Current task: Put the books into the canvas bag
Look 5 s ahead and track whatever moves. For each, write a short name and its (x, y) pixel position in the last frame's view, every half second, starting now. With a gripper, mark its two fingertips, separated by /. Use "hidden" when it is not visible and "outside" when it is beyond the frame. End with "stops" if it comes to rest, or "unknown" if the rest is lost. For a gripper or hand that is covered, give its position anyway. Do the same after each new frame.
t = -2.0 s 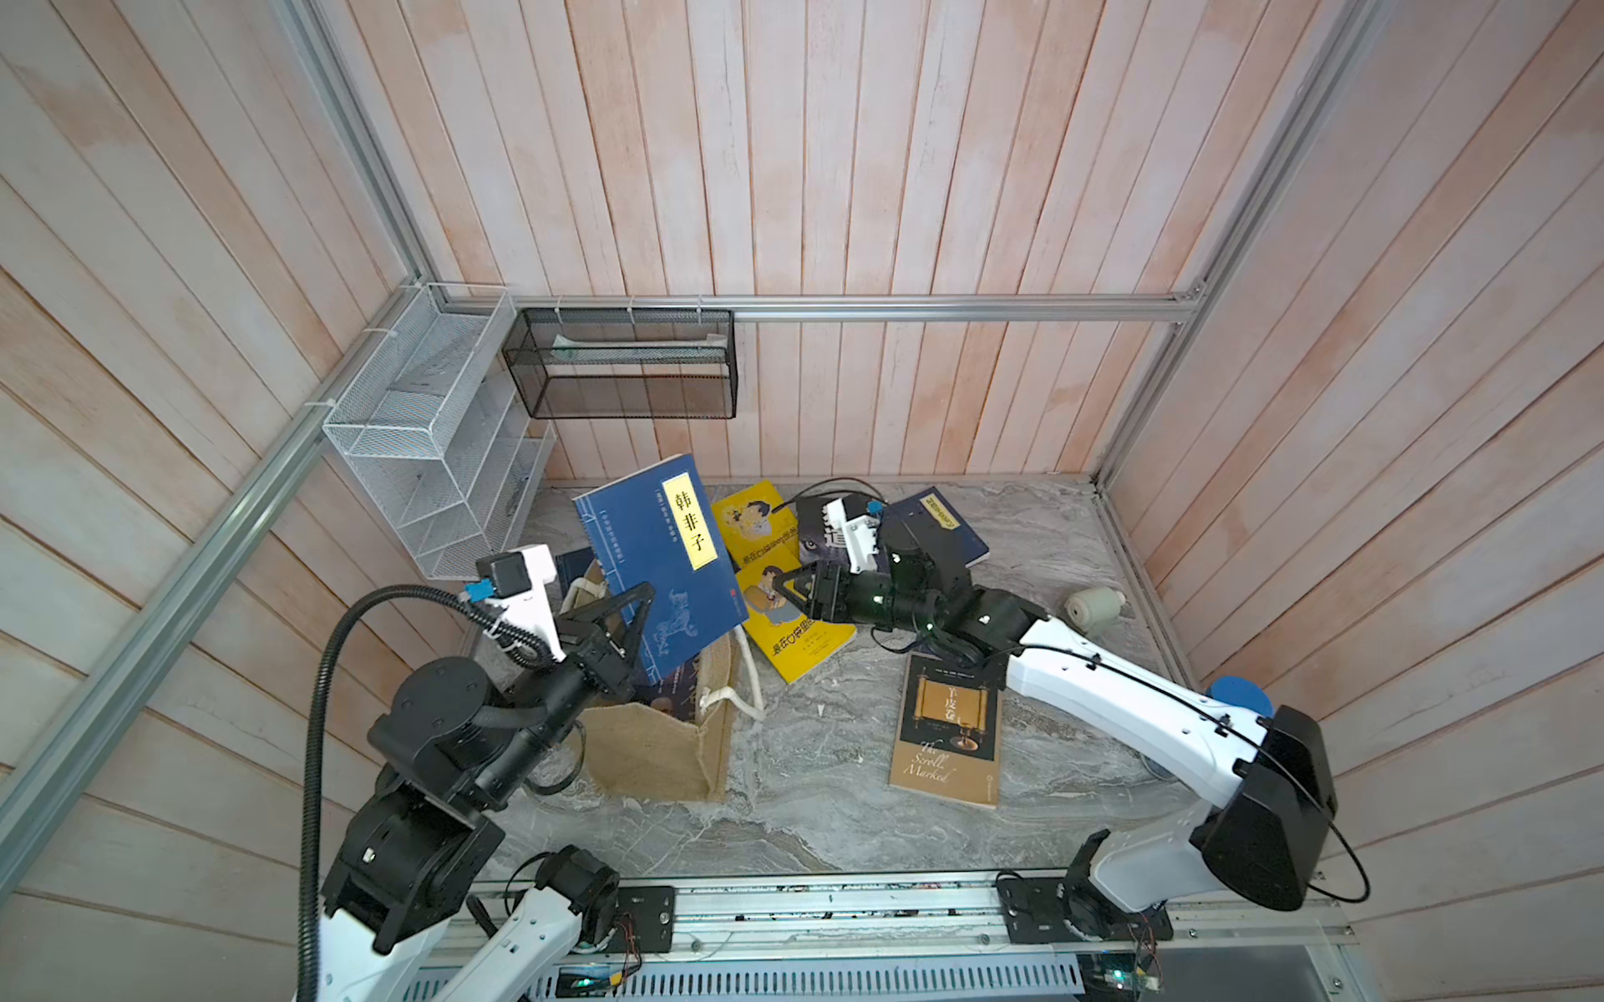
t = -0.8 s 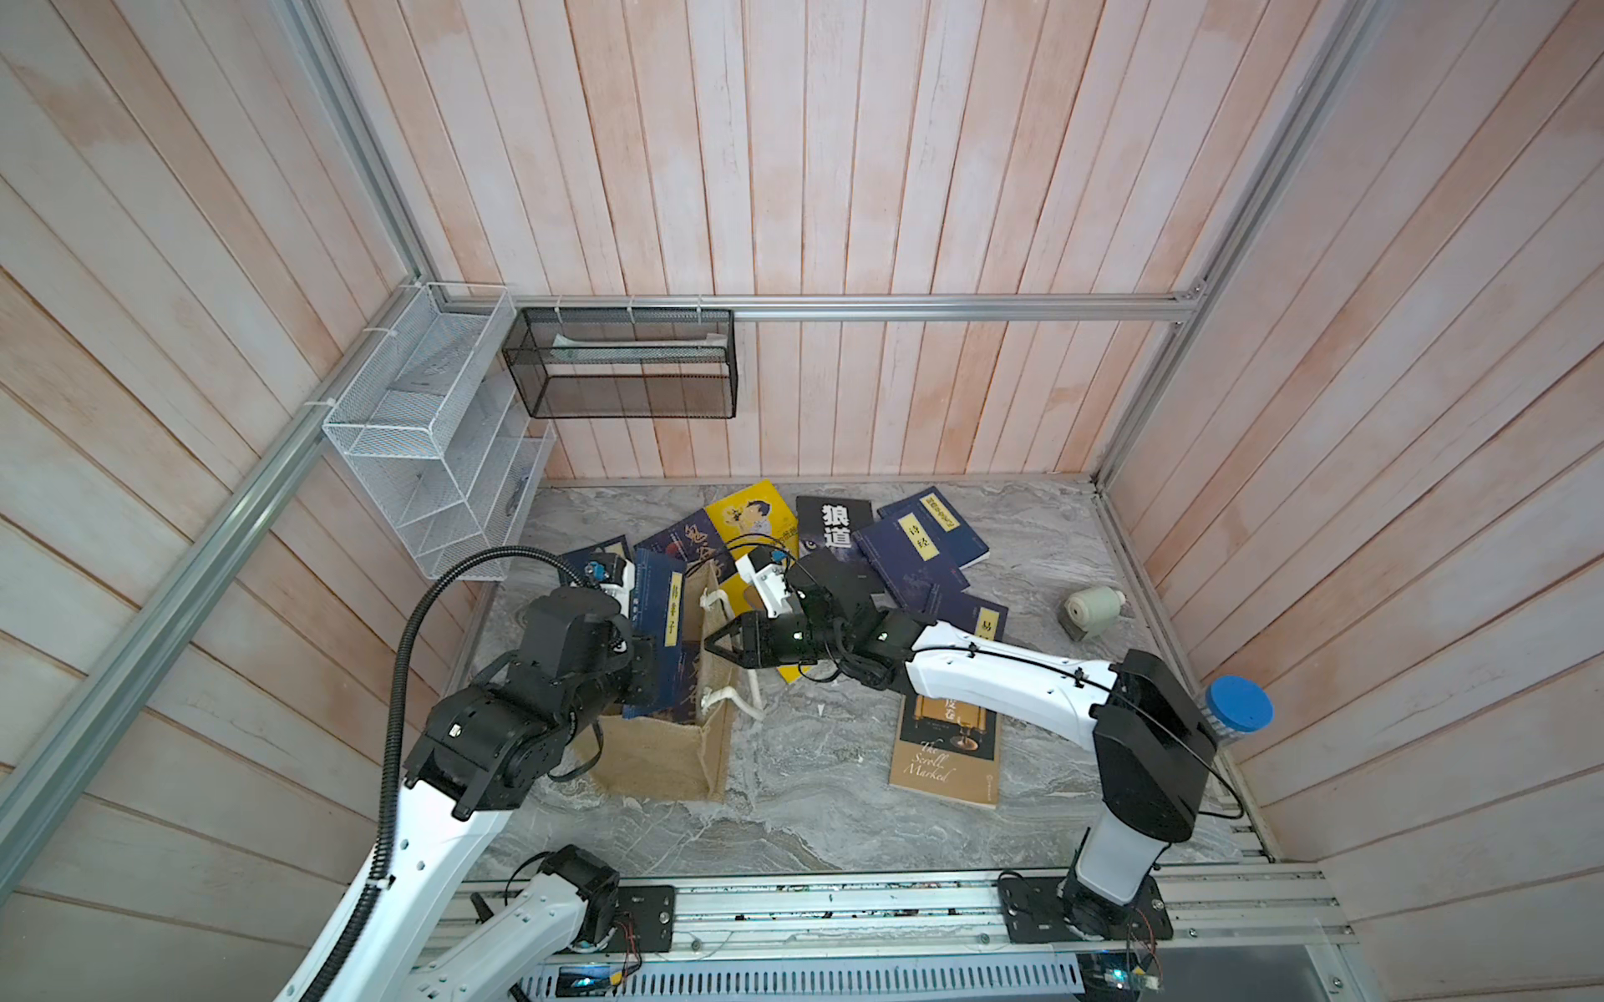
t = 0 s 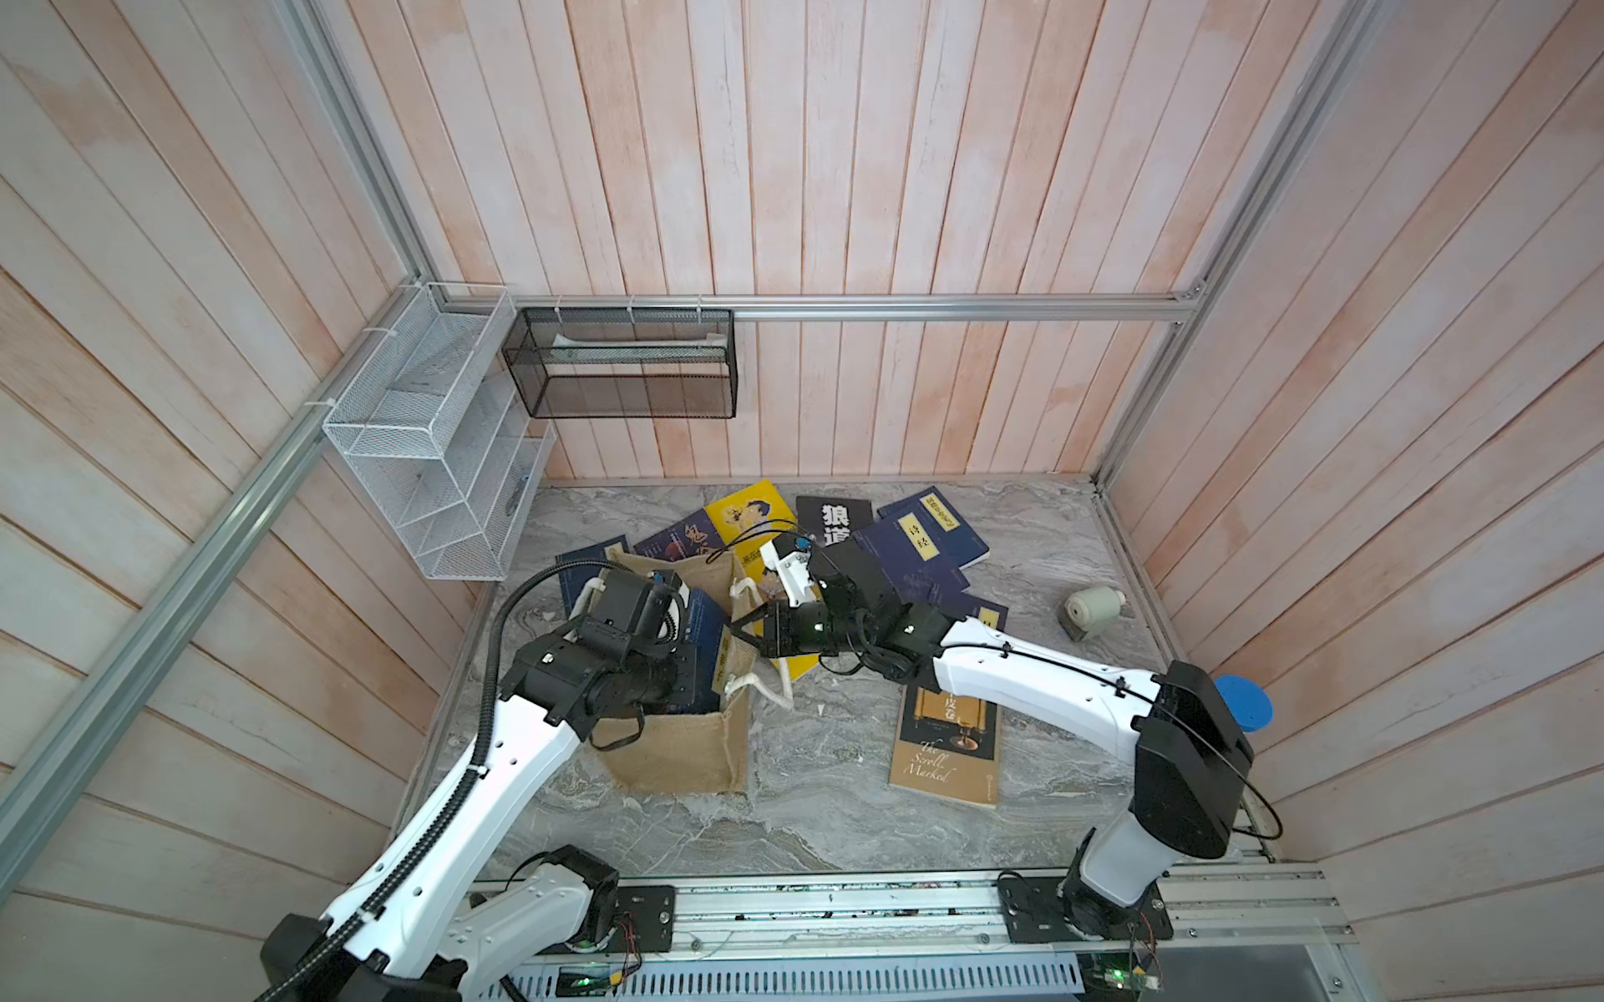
blue book with yellow label (韩非子): (689, 654) (691, 668) (690, 680) (689, 684) (686, 684) (618, 696) (604, 699) hidden hidden hidden hidden
tan canvas bag: (674, 674) (680, 674) (680, 674) (679, 674) (675, 674) (612, 688) (592, 691) stops
robot's left gripper: (691, 672)/(695, 672) (691, 692)/(695, 692) (652, 647)/(686, 641) (594, 622)/(643, 611) (597, 646)/(620, 640) (543, 645)/(546, 644) (555, 618)/(592, 603) (702, 588)/(730, 580) (760, 630)/(791, 619) (749, 633)/(777, 616) (746, 643)/(773, 626)
robot's right gripper: (734, 627)/(734, 627) (741, 626)/(741, 626) (741, 628)/(741, 628) (743, 629)/(743, 629) (740, 632)/(740, 632) (649, 649)/(654, 648) (689, 597)/(705, 592) (833, 570)/(852, 573) (852, 601)/(871, 606) (839, 607)/(858, 611) (847, 588)/(867, 592)

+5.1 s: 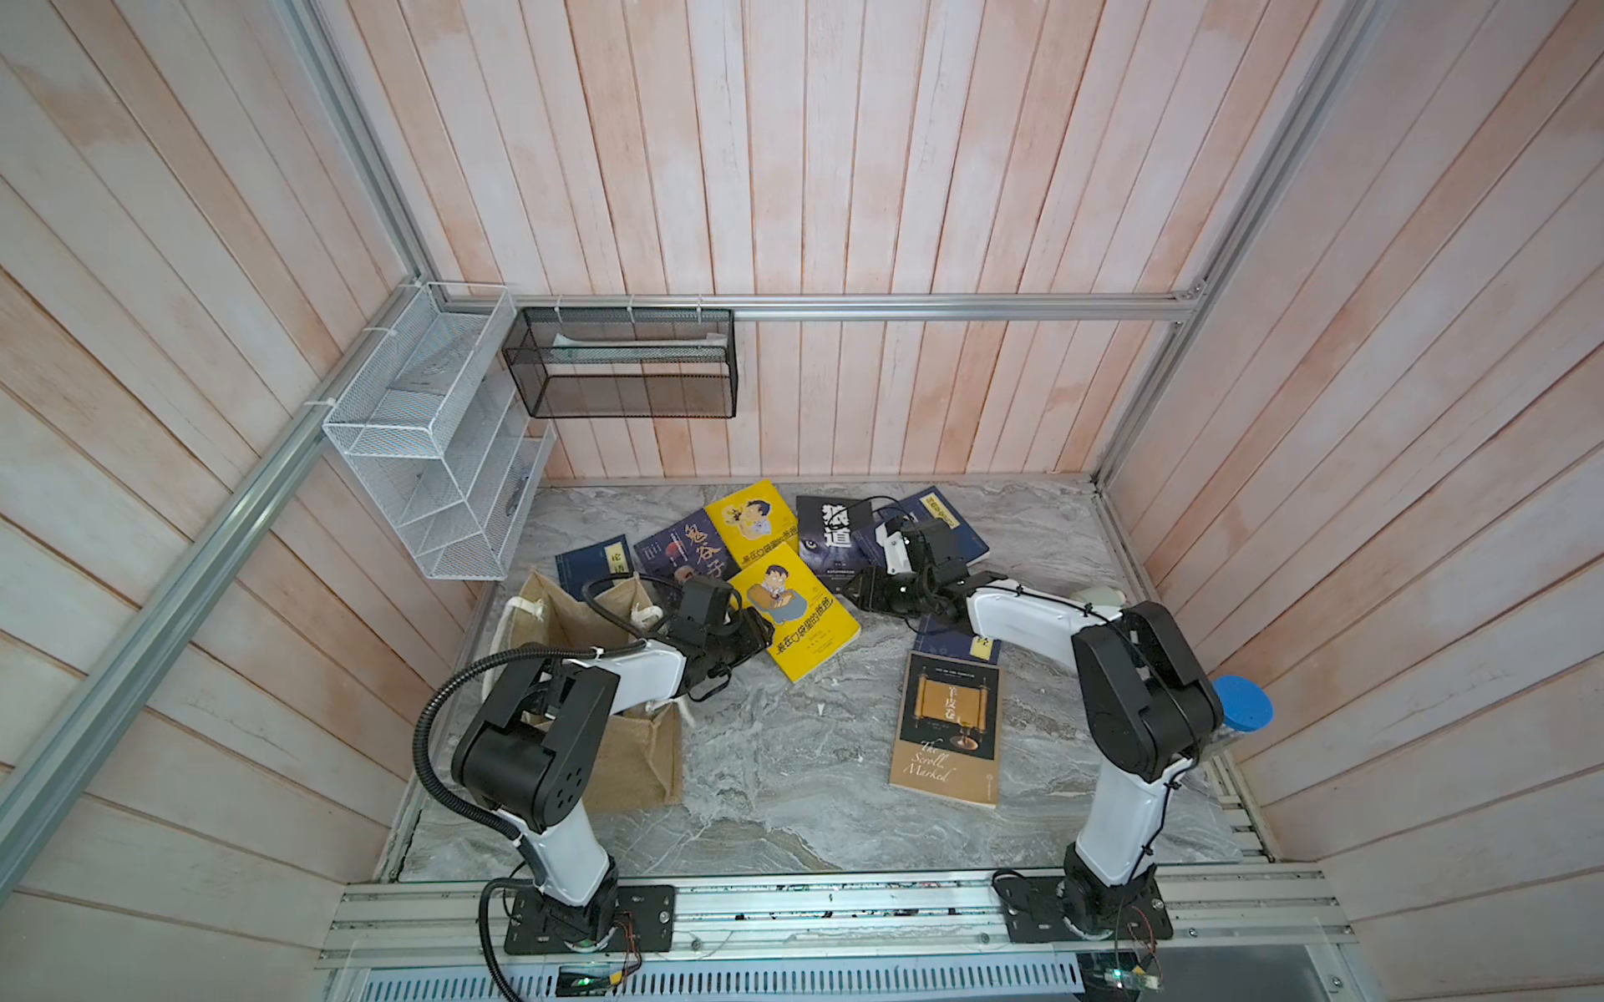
yellow book with cartoon figure: (794, 614) (794, 614) (789, 599) (783, 584) (777, 569) (804, 587) (811, 607) (806, 607) (803, 596) (704, 562) (591, 584)
robot's left gripper: (745, 646)/(772, 629) (754, 643)/(779, 624) (769, 650)/(785, 633) (776, 631)/(780, 628) (766, 604)/(771, 602) (779, 629)/(782, 631) (788, 650)/(790, 651) (775, 648)/(779, 650) (765, 614)/(768, 614) (697, 583)/(704, 583) (552, 610)/(563, 608)
robot's right gripper: (843, 590)/(863, 595) (838, 607)/(847, 609) (831, 620)/(834, 620) (822, 633)/(829, 633) (839, 598)/(858, 600) (851, 611)/(869, 611) (842, 635)/(852, 631) (841, 624)/(841, 623) (837, 616)/(838, 614) (772, 609)/(784, 603) (669, 637)/(695, 630)

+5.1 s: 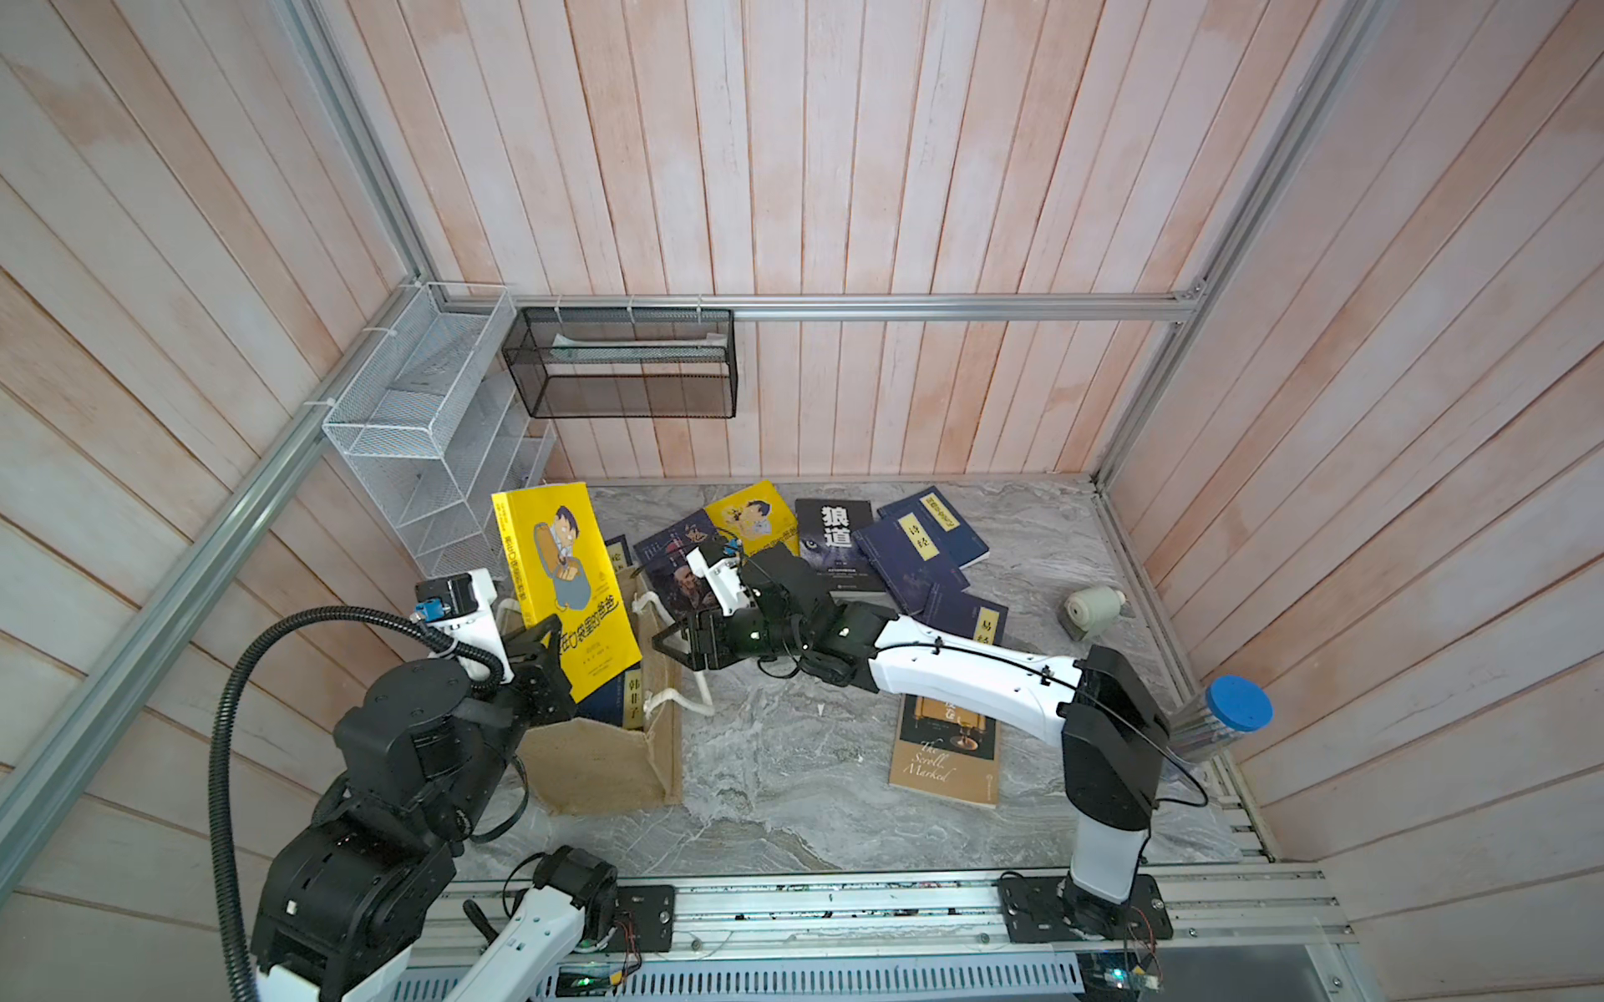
blue book with yellow label (韩非子): (604, 699) (606, 699) (632, 701) (697, 701) hidden hidden hidden hidden hidden hidden hidden
tan canvas bag: (592, 691) (593, 692) (613, 697) (680, 702) (736, 691) (762, 686) (762, 686) (762, 686) (761, 686) (756, 696) (748, 718)
yellow book with cartoon figure: (569, 591) (586, 643) (608, 653) (662, 636) (728, 636) (764, 639) (769, 644) (769, 650) (779, 660) (760, 683) (731, 719)
robot's left gripper: (547, 621)/(559, 620) (557, 672)/(568, 670) (580, 678)/(590, 676) (642, 650)/(650, 648) (713, 655)/(721, 654) (736, 657)/(744, 656) (742, 668)/(750, 668) (740, 675)/(749, 674) (768, 693)/(776, 691) (739, 665)/(764, 662) (677, 628)/(715, 625)
robot's right gripper: (655, 641)/(681, 634) (658, 650)/(659, 650) (687, 656)/(687, 656) (785, 638)/(785, 638) (844, 639)/(844, 639) stops

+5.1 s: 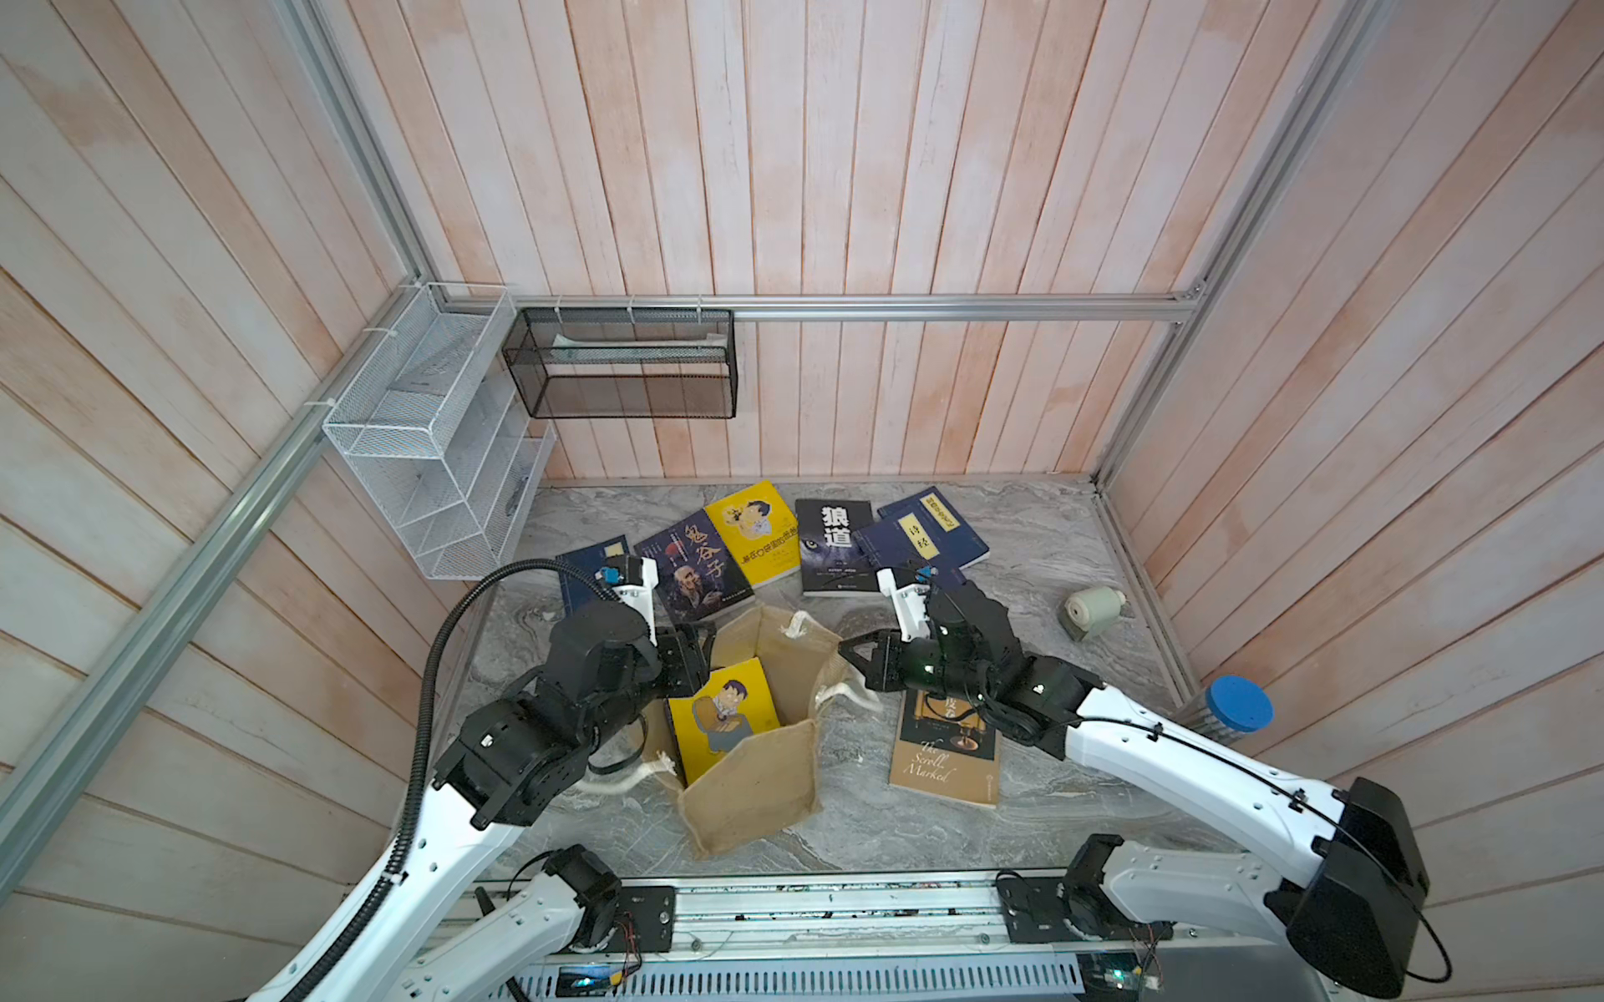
tan canvas bag: (747, 721) (785, 696) (837, 653) (855, 636) stops
yellow book with cartoon figure: (727, 724) (771, 700) (828, 665) (850, 654) stops
robot's left gripper: (676, 632)/(714, 628) (714, 631)/(748, 628) (709, 601)/(744, 600) (643, 619)/(688, 609) (606, 616)/(641, 594) (620, 596)/(647, 587) (620, 593)/(645, 592) (622, 602)/(643, 602) (621, 604)/(641, 606) (621, 610)/(631, 611) (616, 611)/(626, 612)
robot's right gripper: (843, 645)/(843, 645) (866, 605)/(866, 605) (941, 587)/(942, 587) (895, 563)/(913, 564) (699, 602)/(719, 595) (695, 581)/(714, 577) (699, 585)/(717, 581) stops

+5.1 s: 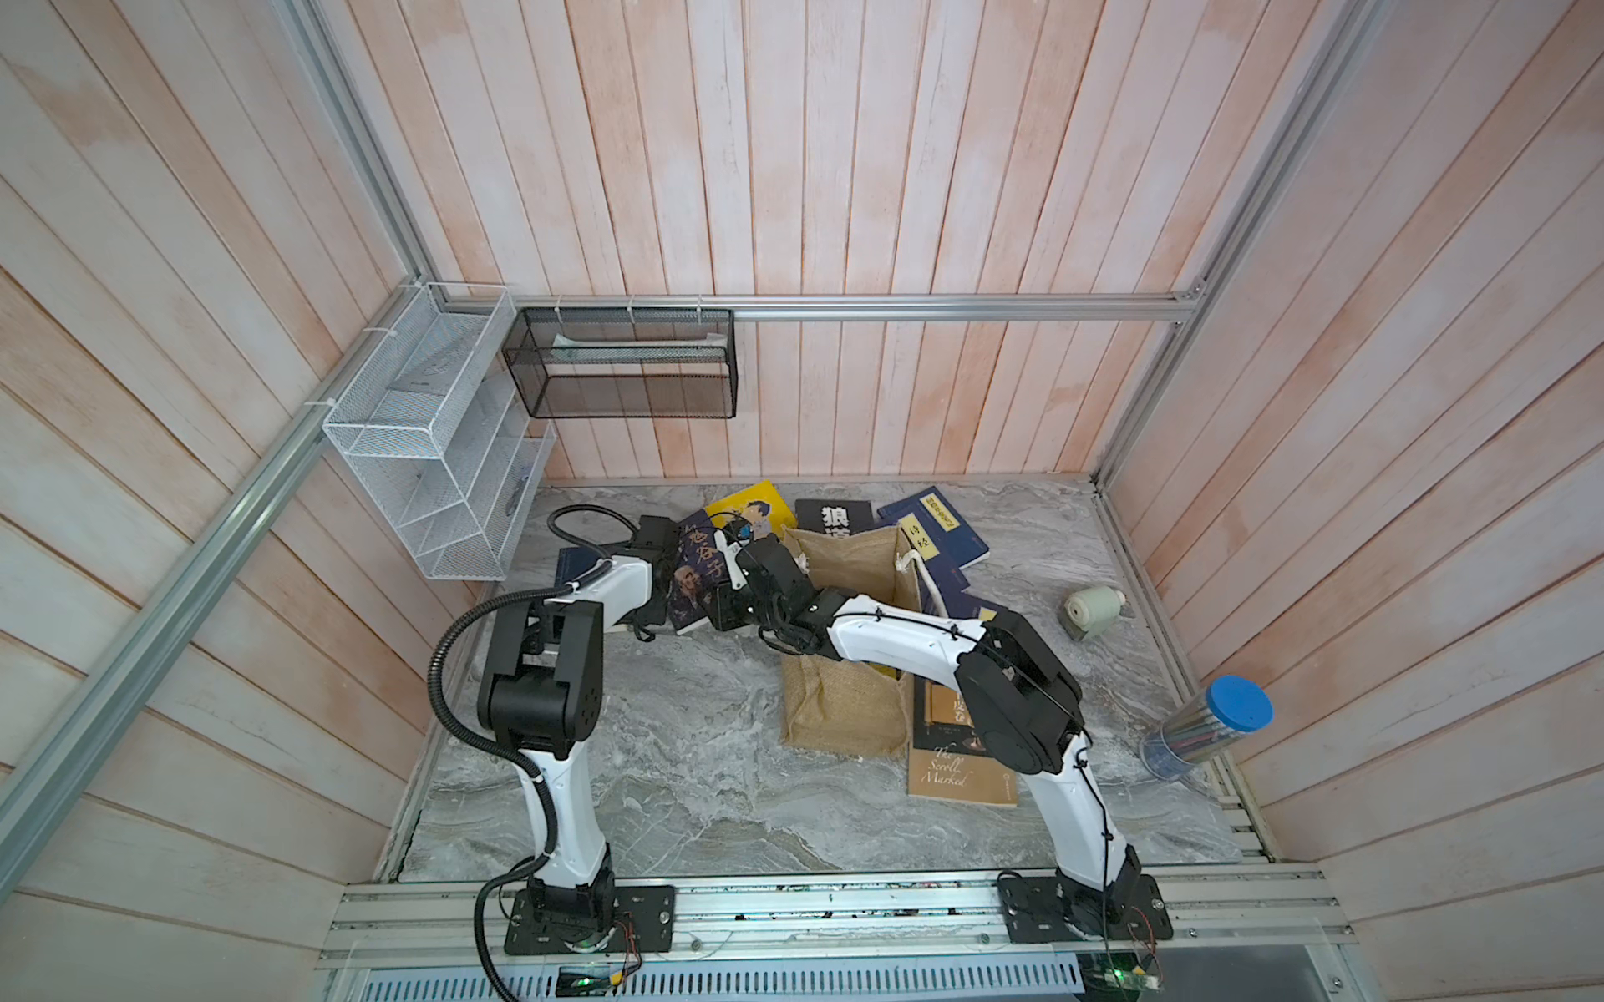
blue book with pale label (论语): (604, 589) (606, 589) (609, 589) (606, 589) (628, 638) (658, 691) (667, 698) (665, 696) (661, 692) (657, 683) (645, 623)
robot's left gripper: (616, 612)/(626, 613) (613, 617)/(624, 618) (610, 616)/(620, 618) (611, 619)/(611, 620) (624, 645)/(624, 645) (684, 699)/(703, 695) (650, 727)/(679, 708) (640, 745)/(663, 715) (637, 747)/(654, 714) (660, 712)/(667, 700) (652, 688)/(655, 684)
robot's right gripper: (697, 596)/(714, 592) (698, 600)/(715, 595) (698, 601)/(715, 597) (701, 604)/(719, 600) (716, 604)/(734, 601) (732, 615)/(752, 613) (685, 657)/(708, 649) (692, 682)/(713, 674) (693, 689)/(702, 685) (698, 677)/(698, 677) (672, 676)/(681, 672)

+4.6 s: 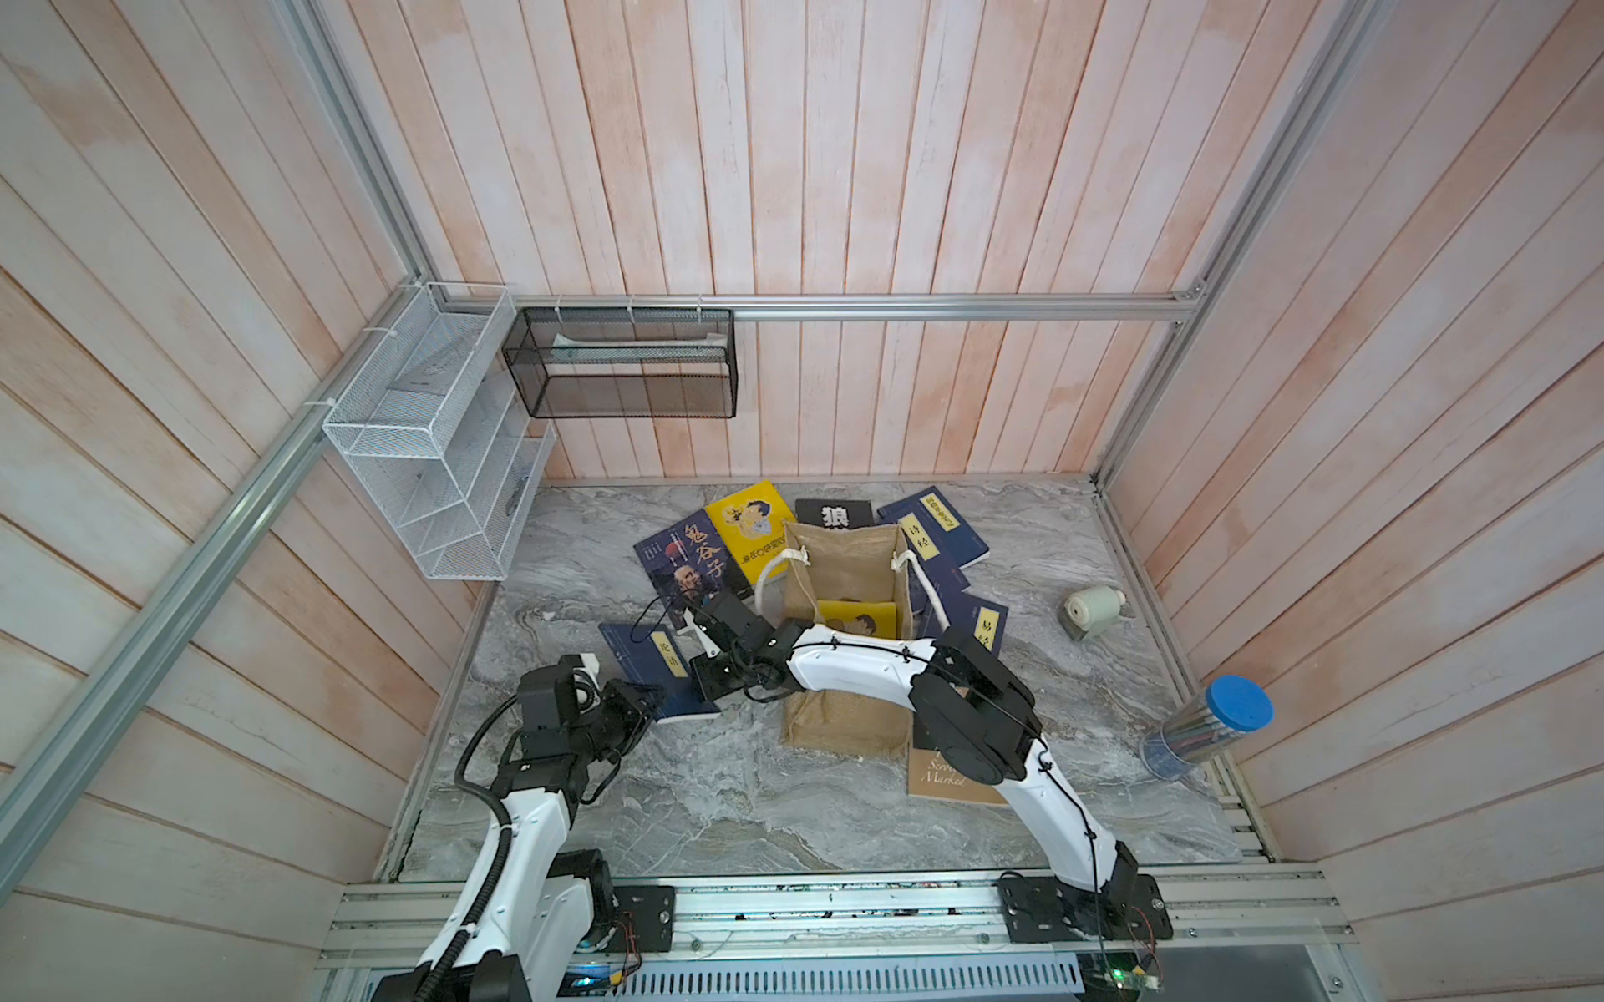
blue book with pale label (论语): (657, 671) (642, 611) (645, 570) (694, 576) (724, 569) (731, 566) (736, 564) (739, 564) (742, 564) (788, 549) (892, 514)
robot's left gripper: (660, 698)/(665, 690) (644, 674)/(648, 671) (647, 618)/(651, 617) (679, 620)/(681, 620) (701, 620)/(702, 622) (713, 615)/(712, 617) (715, 612)/(715, 613) (714, 613)/(714, 614) (716, 608)/(715, 609) (718, 601)/(719, 604) (756, 591)/(772, 586)
robot's right gripper: (695, 682)/(695, 682) (663, 664)/(676, 658) (620, 594)/(648, 580) (731, 546)/(771, 534) (815, 533)/(848, 525) (794, 547)/(821, 539) (822, 528)/(846, 525) (778, 549)/(797, 545) (776, 561)/(779, 559) (805, 557)/(806, 557) (914, 520)/(917, 520)

